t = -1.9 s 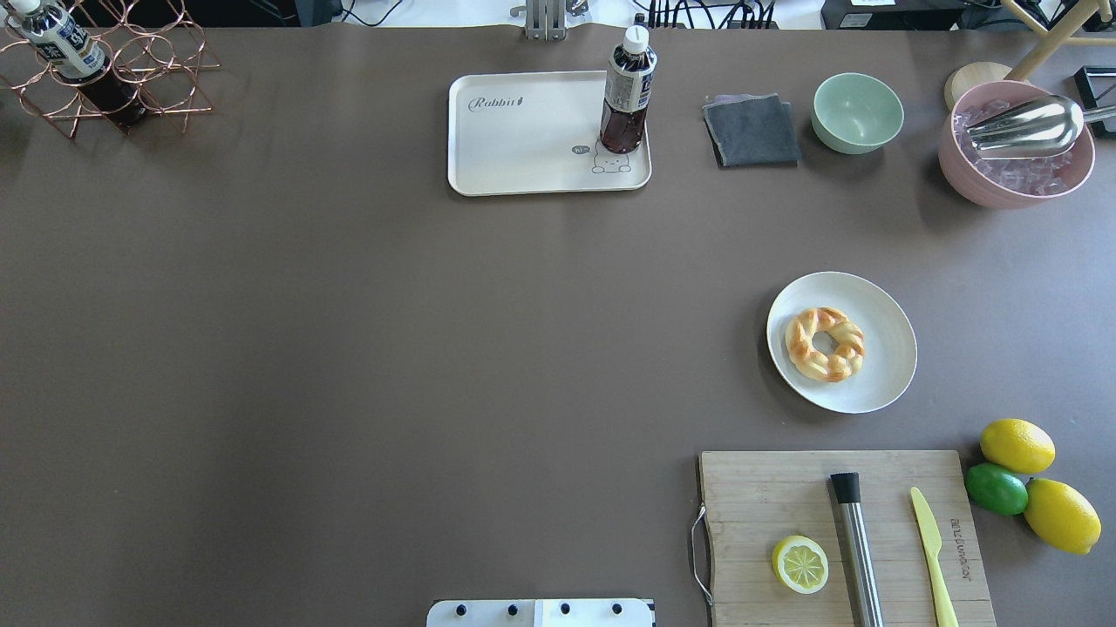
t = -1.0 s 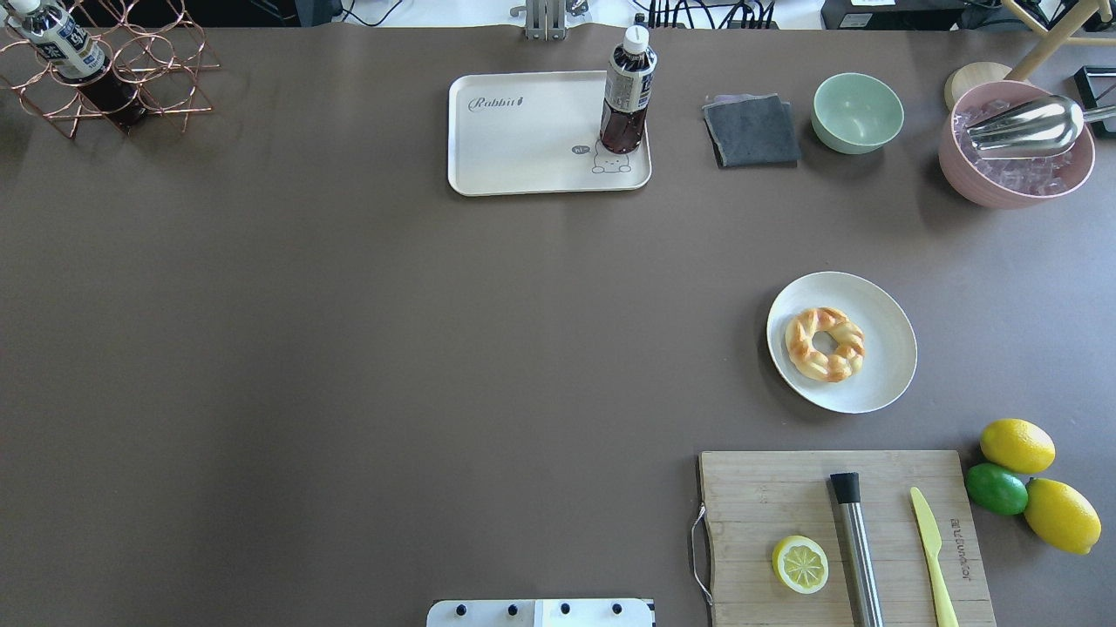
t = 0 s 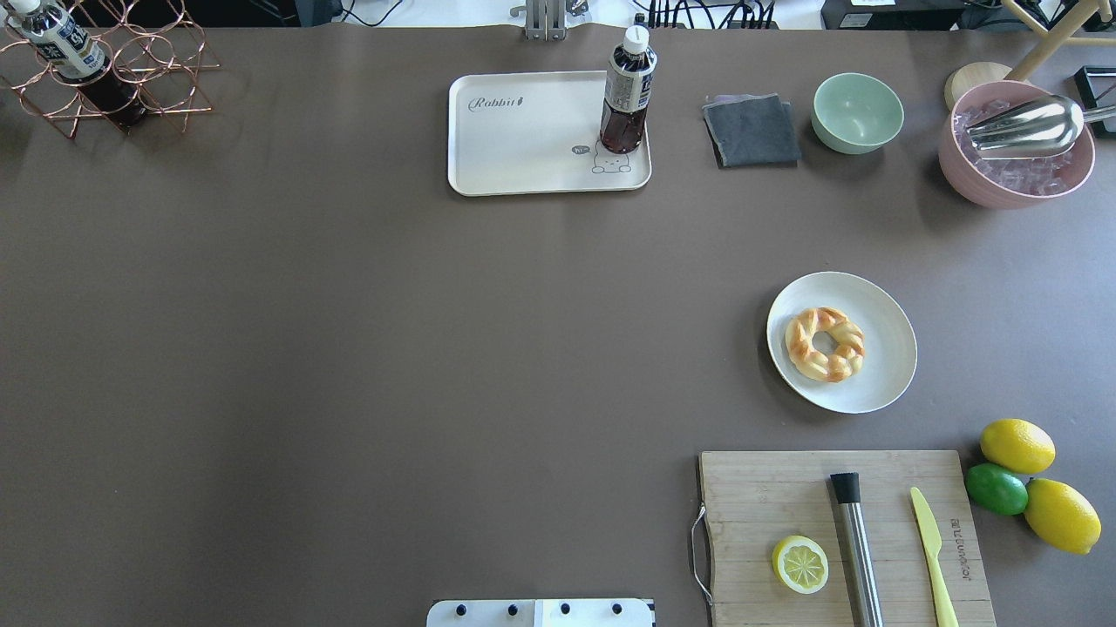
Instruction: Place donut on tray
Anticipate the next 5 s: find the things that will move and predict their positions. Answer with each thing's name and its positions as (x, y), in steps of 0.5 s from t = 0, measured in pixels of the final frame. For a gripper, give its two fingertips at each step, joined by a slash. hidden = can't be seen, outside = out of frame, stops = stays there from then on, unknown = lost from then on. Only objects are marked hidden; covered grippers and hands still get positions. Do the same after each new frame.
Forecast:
white round plate: (842, 341) (842, 341) (842, 341) (842, 341) (842, 341) (842, 341) (840, 340) (837, 335) (800, 301) (709, 242) (600, 213)
golden twisted donut: (825, 345) (825, 345) (825, 345) (825, 345) (825, 345) (824, 345) (823, 344) (821, 342) (783, 310) (690, 251) (584, 222)
robot's left gripper: outside outside outside outside outside outside outside outside outside outside outside/(48, 183)
robot's right gripper: outside outside outside outside (960, 309)/(1024, 323) (917, 326)/(972, 337) (900, 344)/(941, 354) (913, 354)/(918, 356) (887, 330)/(890, 331) (784, 266)/(786, 267) (668, 234)/(671, 236)

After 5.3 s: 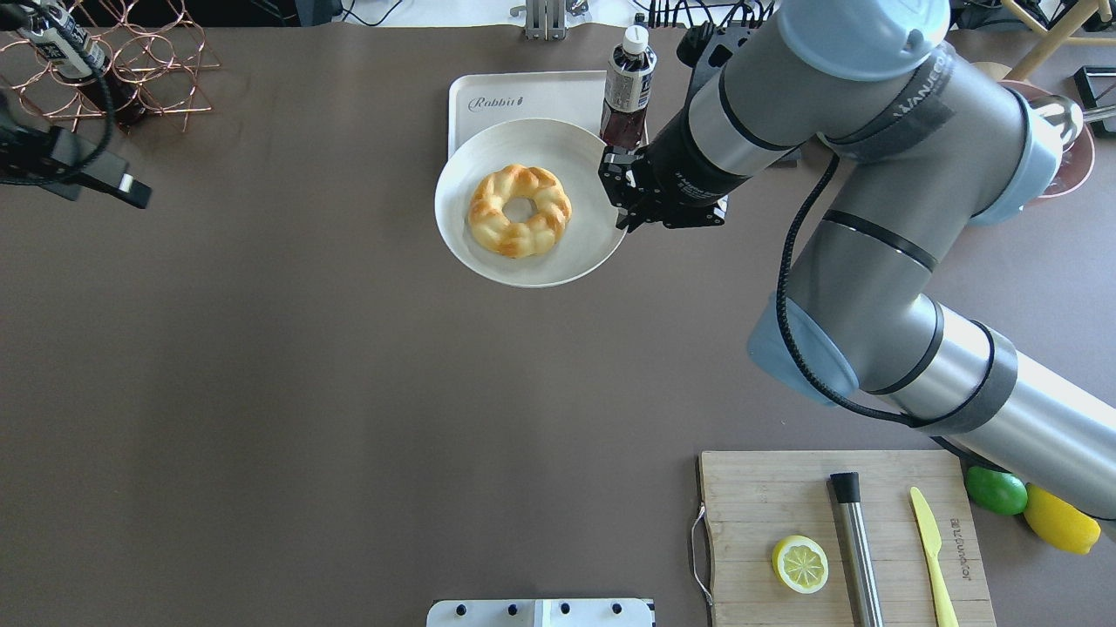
white round plate: (532, 202) (520, 209) (515, 213) (506, 228) (499, 242) (500, 242) (501, 244) (507, 254) (493, 243) (466, 203) (467, 145)
golden twisted donut: (518, 211) (506, 218) (503, 220) (499, 232) (495, 242) (497, 242) (497, 243) (501, 269) (487, 260) (462, 221) (466, 165)
robot's left gripper: (153, 199)/(221, 207) (332, 274)/(406, 275) (379, 275)/(444, 267) (388, 274)/(449, 264) (390, 276)/(443, 268) (394, 286)/(438, 279) (415, 284)/(419, 283) (415, 284)/(419, 283) (407, 275)/(410, 274) (377, 244)/(380, 243) (400, 166)/(403, 164)
robot's right gripper: (628, 237)/(631, 238) (624, 241)/(628, 243) (611, 254)/(614, 256) (608, 272)/(611, 273) (609, 275)/(612, 276) (611, 275)/(614, 276) (609, 275)/(612, 276) (583, 260)/(629, 281) (590, 230)/(674, 271) (668, 216)/(749, 250) (806, 231)/(886, 256)

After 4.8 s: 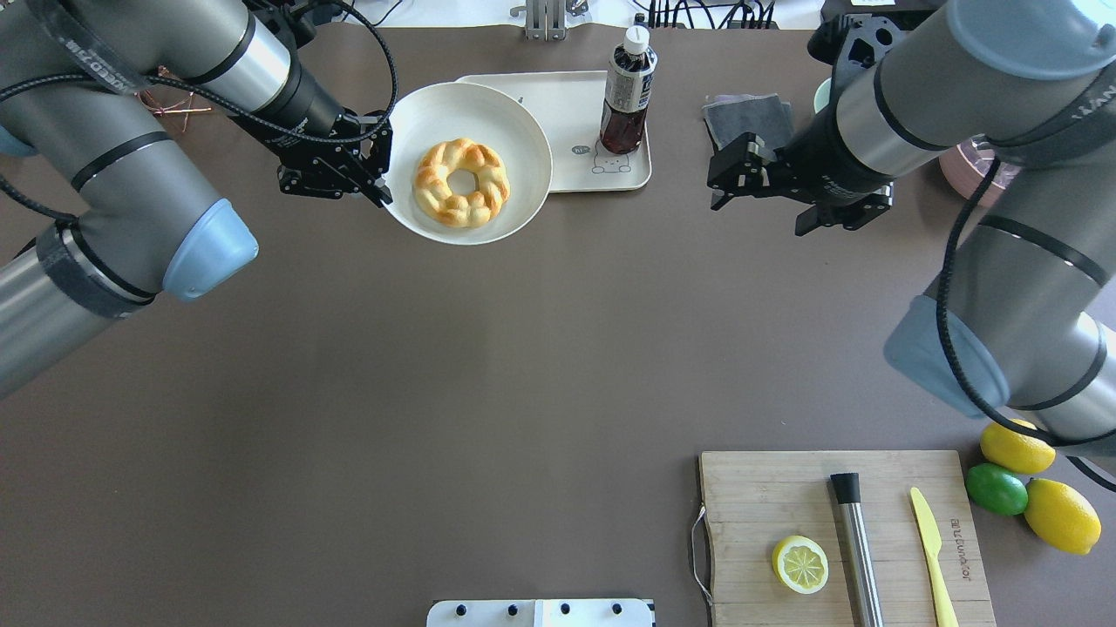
white round plate: (464, 164) (470, 124) (488, 111) (504, 120) (517, 117) stops
golden twisted donut: (462, 183) (470, 144) (488, 131) (502, 138) (519, 133) (526, 130) stops
robot's left gripper: (388, 203)/(391, 202) (414, 140)/(417, 139) (442, 136)/(445, 135) (463, 151)/(465, 149) (481, 145)/(483, 144) (489, 149)/(491, 147) (471, 148)/(500, 121) (387, 103)/(431, 62) (153, 70)/(214, 41) outside outside
robot's right gripper: (730, 219)/(810, 248) (878, 247)/(960, 269) (980, 283)/(1065, 290) (1085, 300)/outside outside outside outside (1113, 303)/outside outside outside outside

